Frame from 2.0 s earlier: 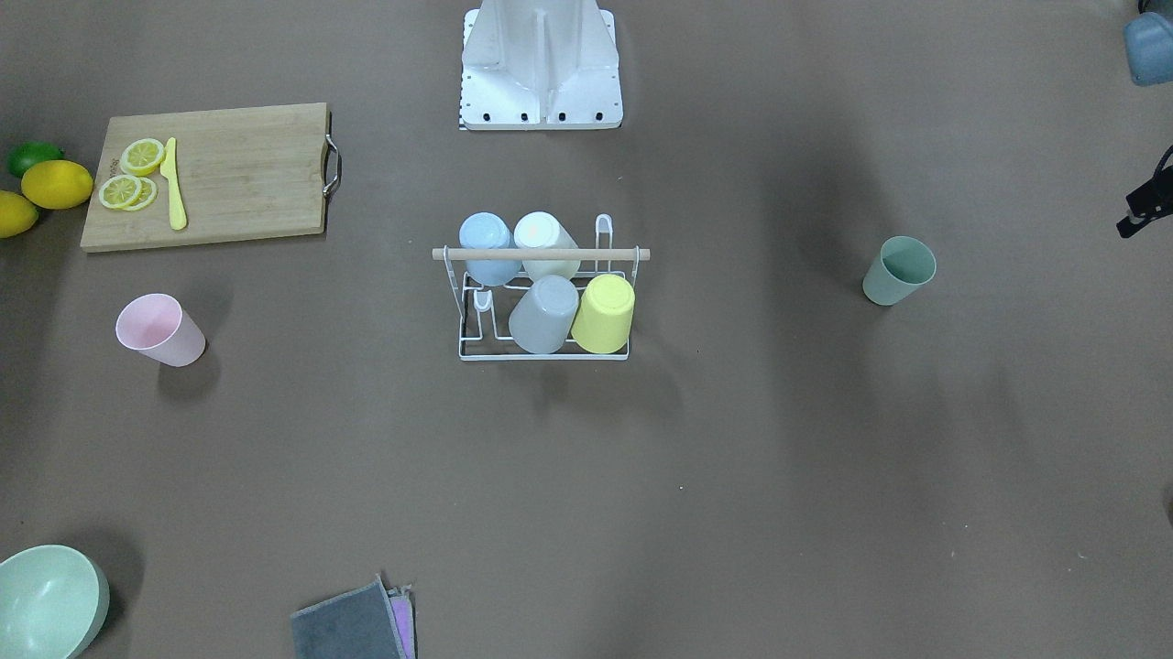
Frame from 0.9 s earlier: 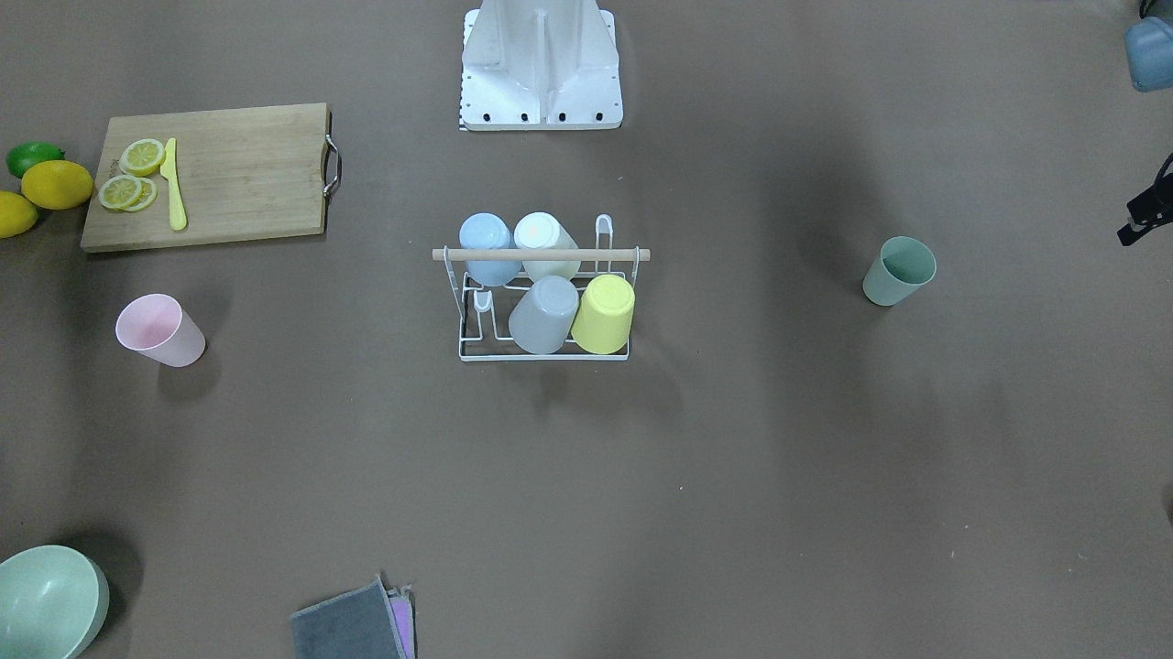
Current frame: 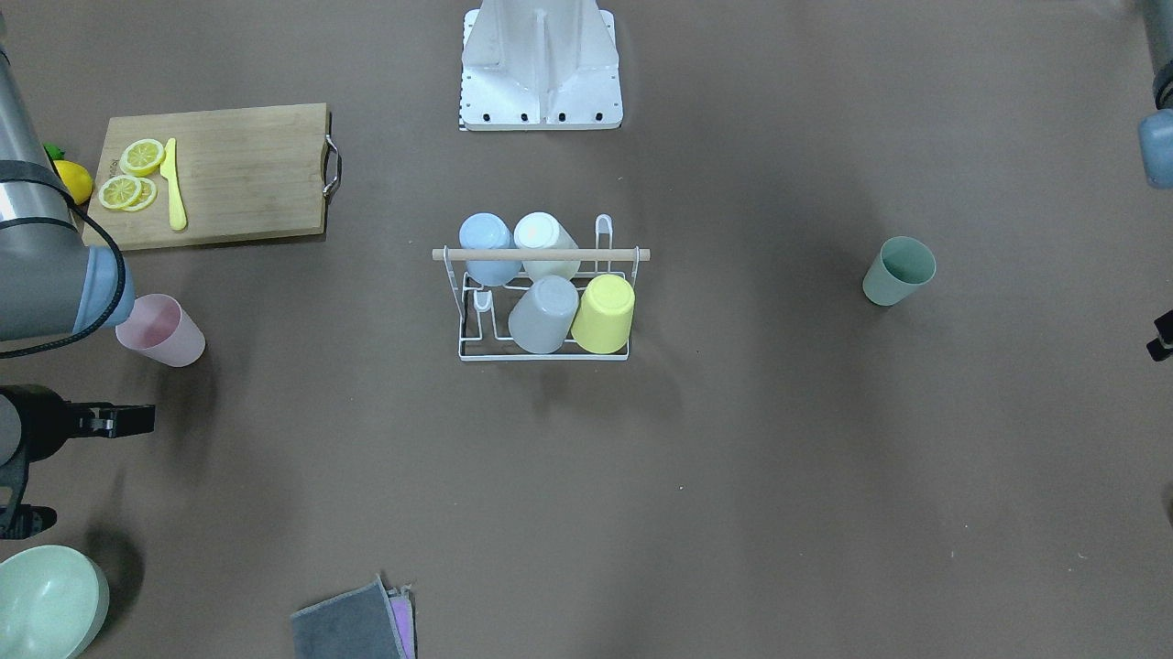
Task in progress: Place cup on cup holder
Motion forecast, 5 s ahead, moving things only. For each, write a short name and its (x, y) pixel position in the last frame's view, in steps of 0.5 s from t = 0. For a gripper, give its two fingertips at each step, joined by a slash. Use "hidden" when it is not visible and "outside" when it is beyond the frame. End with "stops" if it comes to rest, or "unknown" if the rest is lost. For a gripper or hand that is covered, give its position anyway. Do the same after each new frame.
pink cup: (161, 329) (161, 329) (161, 329) hidden hidden hidden hidden hidden (150, 355) (174, 362) (216, 373)
mint green cup: (900, 269) (900, 269) (900, 269) (900, 269) (900, 269) (900, 269) (900, 269) (900, 269) (900, 269) (939, 289) (1017, 337)
robot's left gripper: outside/(1154, 349) outside/(1124, 396) (1070, 367)/(1004, 382) (993, 345)/(930, 361) (937, 319)/(875, 333) (925, 298)/(864, 308) (923, 279)/(863, 287) (914, 267)/(856, 273) (901, 259)/(859, 267) (954, 297)/(913, 308) (1025, 379)/(983, 393)
robot's right gripper: (150, 412)/(73, 409) (188, 389)/(117, 388) (185, 372)/(113, 374) (192, 361)/(122, 365) (196, 353)/(128, 356) (204, 342)/(140, 345) (200, 333)/(144, 335) (192, 337)/(139, 341) (187, 356)/(138, 366) (238, 368)/(203, 388) (236, 356)/(219, 395)

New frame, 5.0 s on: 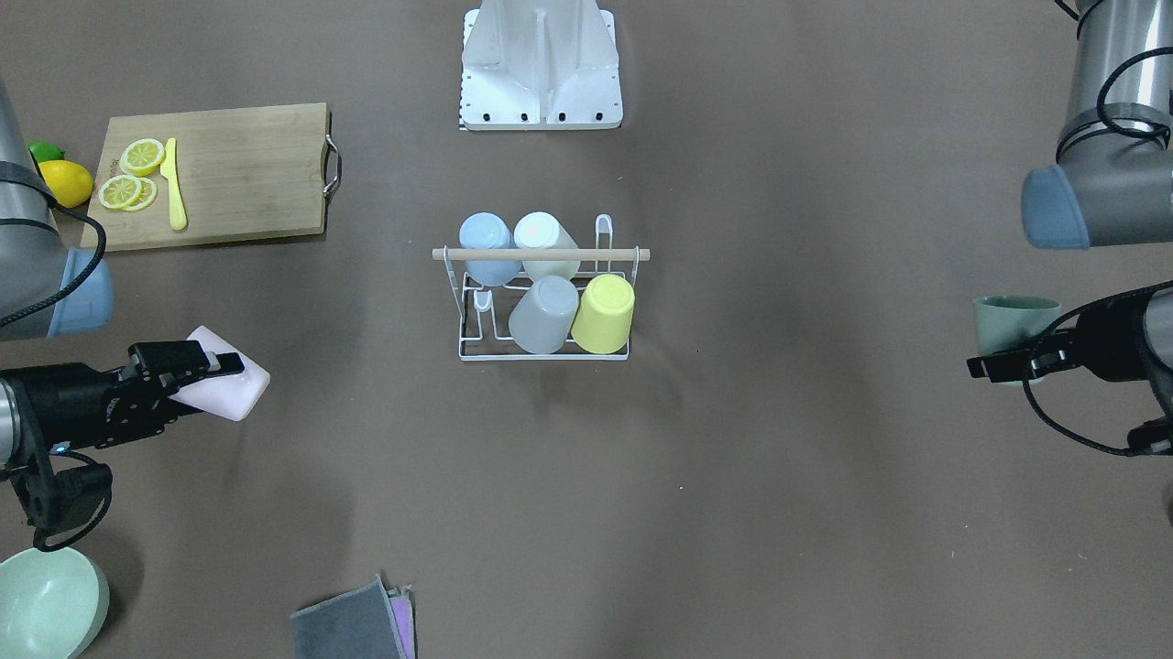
pink cup: (216, 373) (186, 341) (156, 309) (177, 292) (233, 284) (294, 286) (356, 287) (402, 286) (449, 278) (469, 279) (478, 294)
mint green cup: (1017, 337) (984, 351) (951, 366) (769, 289) (663, 220) (639, 206) (614, 192) (614, 200) (614, 207) (610, 234) (609, 237)
robot's left gripper: (1025, 379)/(983, 393) (1047, 454)/(1005, 468) (983, 420)/(932, 415) (810, 338)/(751, 312) (693, 264)/(638, 232) (647, 229)/(596, 203) (638, 225)/(588, 203) (638, 233)/(589, 212) (638, 238)/(590, 219) (663, 237)/(597, 213) (701, 246)/(626, 223)
robot's right gripper: (236, 356)/(219, 395) (188, 300)/(205, 363) (166, 272)/(192, 344) (181, 257)/(202, 321) (240, 250)/(253, 302) (296, 242)/(312, 290) (354, 259)/(372, 303) (410, 261)/(432, 305) (448, 252)/(474, 293) (472, 244)/(501, 284) (481, 240)/(510, 279)

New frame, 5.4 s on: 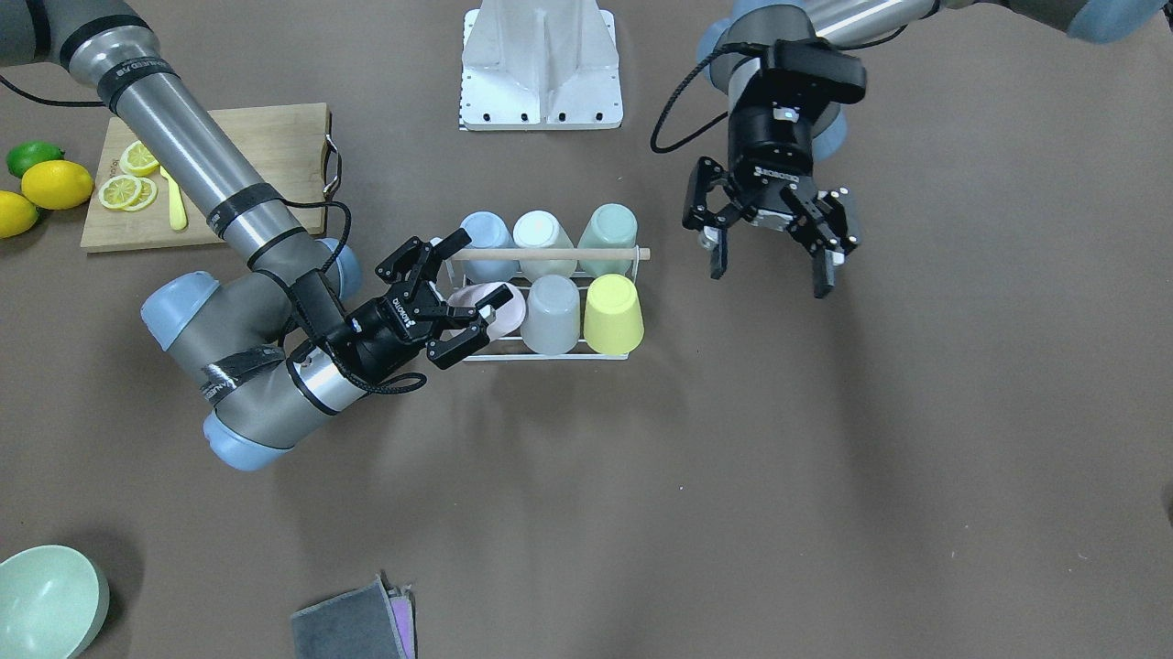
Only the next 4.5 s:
robot's left gripper: (830, 300)/(731, 284) (965, 403)/(860, 410) (996, 429)/(904, 439) (1037, 387)/(956, 395) (1142, 332)/(1063, 330) outside/(1158, 264) outside/(1171, 239) outside/(1158, 239) stops
robot's right gripper: (471, 237)/(508, 288) (450, 258)/(485, 321) (375, 295)/(417, 378) (246, 305)/(298, 350) (234, 273)/(256, 285) (226, 213)/(208, 225) (97, 211)/(57, 231) outside outside outside

